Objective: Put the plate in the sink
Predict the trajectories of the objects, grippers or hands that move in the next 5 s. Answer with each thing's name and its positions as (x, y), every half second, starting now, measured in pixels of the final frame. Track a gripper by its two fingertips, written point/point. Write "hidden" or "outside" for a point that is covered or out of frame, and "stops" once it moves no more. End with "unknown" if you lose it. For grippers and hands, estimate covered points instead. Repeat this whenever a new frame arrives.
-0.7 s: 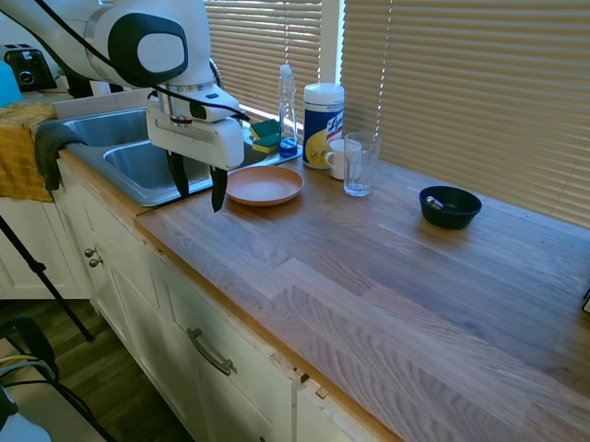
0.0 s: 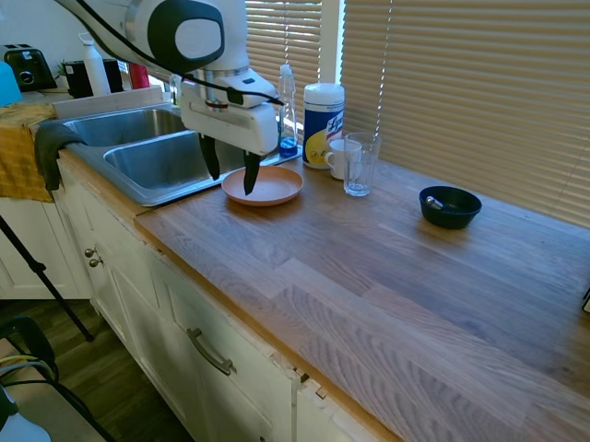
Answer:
orange plate: (263, 185) (262, 185) (262, 185) (260, 185) (256, 183) (254, 181) (254, 180) (244, 166) (235, 151) (204, 139) (172, 144)
gripper: (249, 190)/(218, 178) (295, 180)/(266, 168) (301, 190)/(274, 175) (297, 195)/(271, 179) (292, 196)/(273, 184) (290, 195)/(281, 189) (286, 192)/(286, 192) (293, 189)/(293, 189) (273, 162)/(273, 162) (245, 144)/(245, 144) (196, 145)/(196, 145)

